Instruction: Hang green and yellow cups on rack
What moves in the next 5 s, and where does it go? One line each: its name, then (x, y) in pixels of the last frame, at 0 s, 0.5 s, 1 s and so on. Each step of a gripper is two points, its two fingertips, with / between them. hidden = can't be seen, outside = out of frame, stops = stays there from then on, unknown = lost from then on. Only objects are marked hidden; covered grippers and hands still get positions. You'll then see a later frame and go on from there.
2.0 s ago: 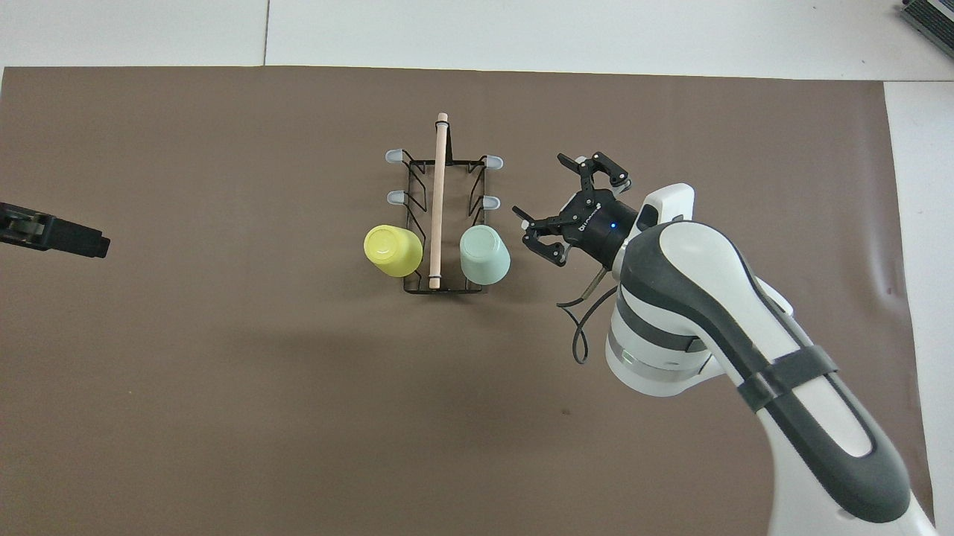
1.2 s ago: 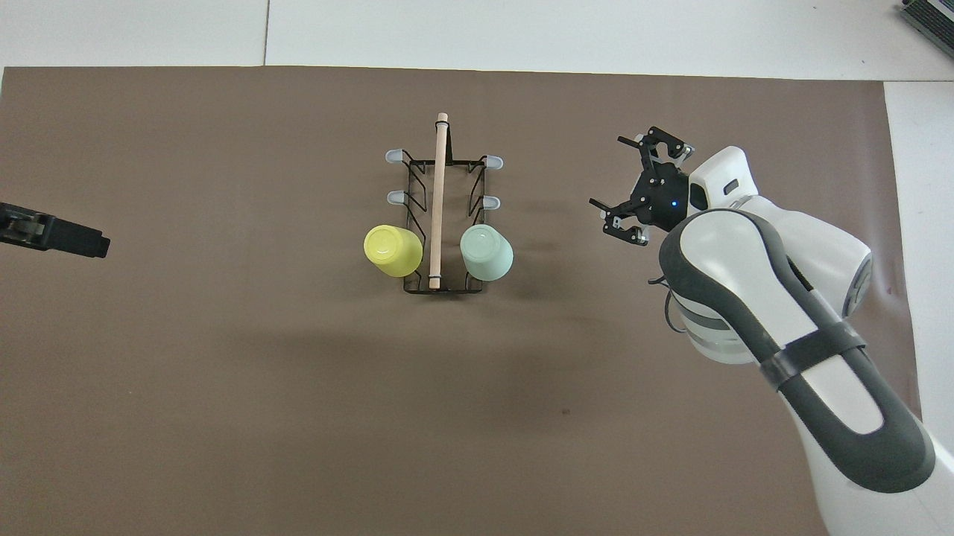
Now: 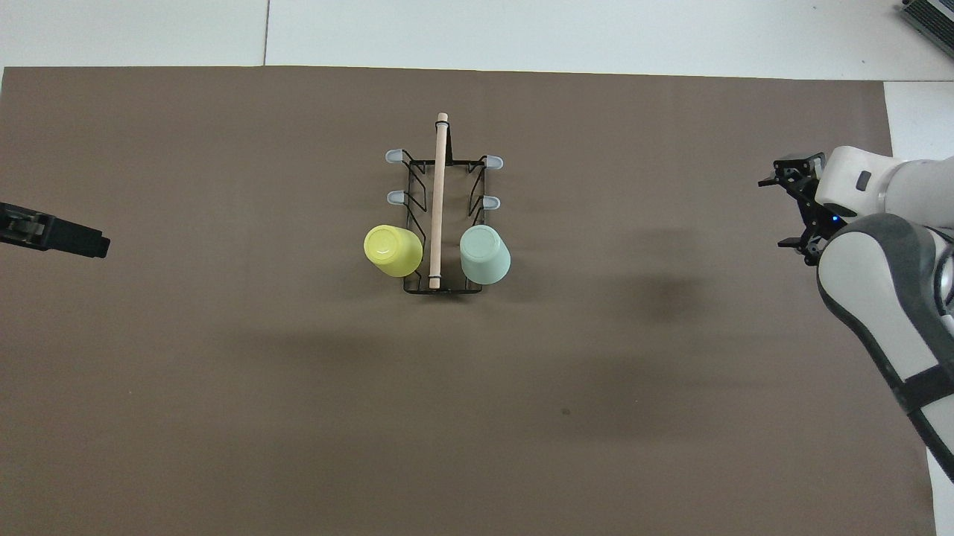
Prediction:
robot's right gripper: (764, 184)/(783, 238) (801, 202)/(815, 261) (822, 235)/(815, 298) (817, 256)/(783, 303) (829, 269)/(772, 292) (865, 267)/(797, 275) (896, 277)/(823, 279) (906, 297)/(832, 299) (912, 292)/(836, 294) (916, 292)/(840, 293) (926, 284)/(849, 284)

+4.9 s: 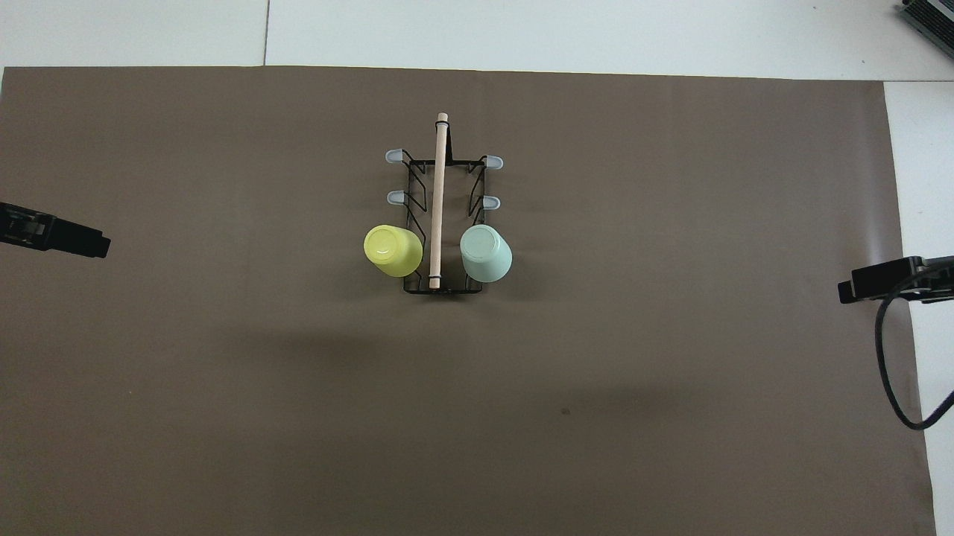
robot's right gripper: (924, 292)/(848, 292) (931, 279)/(854, 279) outside/(877, 276) outside/(878, 261) (952, 258)/(874, 259) (947, 257)/(870, 259) (948, 254)/(871, 259) (951, 252)/(874, 257) (944, 250)/(866, 257) (900, 244)/(820, 262) (893, 243)/(813, 262)

